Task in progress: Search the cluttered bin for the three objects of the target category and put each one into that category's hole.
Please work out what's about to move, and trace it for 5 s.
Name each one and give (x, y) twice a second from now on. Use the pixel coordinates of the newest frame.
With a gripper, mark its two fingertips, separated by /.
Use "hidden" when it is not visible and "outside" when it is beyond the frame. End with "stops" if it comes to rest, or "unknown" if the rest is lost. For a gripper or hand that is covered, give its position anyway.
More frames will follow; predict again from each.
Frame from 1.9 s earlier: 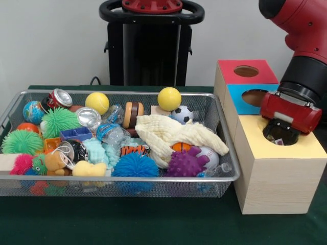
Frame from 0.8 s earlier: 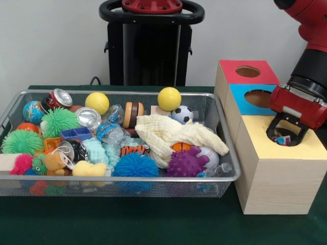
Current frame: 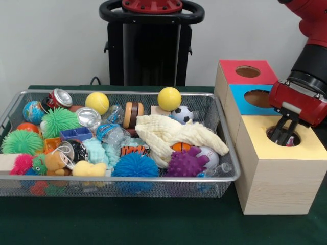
colorful crumpled wrapper: (281, 140) (281, 140) (281, 140) (283, 140) (285, 140) (289, 139) (289, 139) (287, 139) (285, 139) stops
gripper: (271, 143)/(271, 143) (272, 143)/(272, 143) (273, 147)/(273, 147) (273, 147)/(273, 147) (285, 148)/(284, 147) (287, 151)/(270, 141) (288, 150)/(272, 140) (284, 149)/(277, 144) (284, 149)/(284, 149) (283, 150)/(283, 150) (286, 144)/(286, 144)

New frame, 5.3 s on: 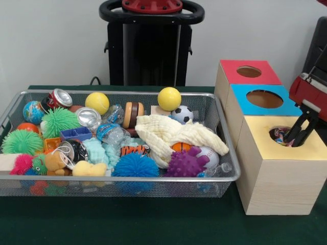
colorful crumpled wrapper: (284, 139) (285, 137) (292, 133) (304, 125) (313, 123) (320, 125) hidden hidden (326, 122) stops
gripper: (289, 140)/(289, 140) (291, 136)/(291, 136) (303, 124)/(303, 124) (315, 115)/(315, 115) outside outside outside outside outside outside outside

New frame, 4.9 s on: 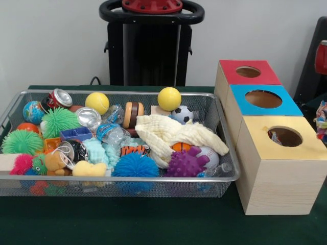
colorful crumpled wrapper: (324, 122) (323, 125) (319, 125) (314, 124) (300, 124) (278, 123) (282, 125) (295, 125) (299, 127) (296, 129) (295, 130)
gripper: outside outside (326, 120)/(326, 120) (318, 119)/(318, 119) (298, 118)/(298, 118) (276, 117)/(276, 117) (281, 120)/(281, 120) (296, 122)/(296, 122) (307, 123)/(307, 123) (306, 128)/(306, 128) (304, 128)/(304, 128)

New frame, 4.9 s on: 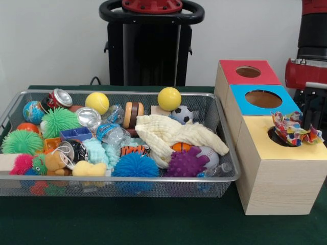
colorful crumpled wrapper: (296, 129) (291, 131) (294, 130) (287, 131) (289, 130) (296, 130) (294, 129) (293, 128) (292, 128) (290, 128) (289, 130)
gripper: (306, 128)/(306, 128) (295, 130)/(295, 130) (286, 130)/(286, 130) (285, 128)/(285, 128) (287, 128)/(287, 128) (296, 128)/(296, 128) (293, 128)/(293, 128) (283, 126)/(283, 126) (283, 125)/(283, 125) (280, 124)/(280, 124) (270, 127)/(270, 127)

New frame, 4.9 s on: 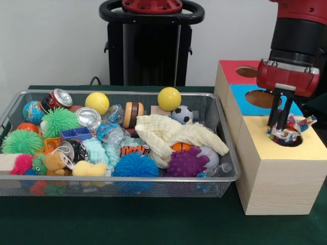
colorful crumpled wrapper: (289, 129) (289, 133) (288, 140) (284, 144) hidden hidden hidden (279, 144) (279, 144) (280, 143) (281, 142)
gripper: (272, 126)/(272, 126) (272, 133)/(272, 133) (269, 147)/(269, 147) (271, 156)/(271, 156) (273, 163)/(273, 163) (273, 165)/(273, 165) (274, 165)/(272, 165) (283, 167)/(266, 164) (283, 167)/(266, 164) (283, 165)/(266, 162) (283, 162)/(266, 159)

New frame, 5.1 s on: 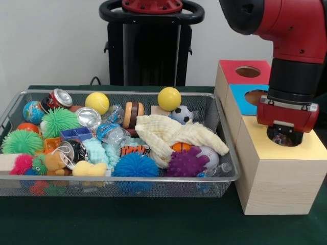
colorful crumpled wrapper: (282, 141) (282, 139) (283, 139) (283, 139) (283, 139) (282, 139) (282, 139) (283, 137) (284, 134) stops
gripper: (284, 162)/(266, 158) (284, 157)/(266, 153) (284, 155)/(266, 151) (284, 155)/(266, 150) (284, 153)/(266, 148) (288, 141)/(269, 136) (288, 141)/(269, 135) (288, 140)/(269, 134) (290, 135)/(271, 129) stops

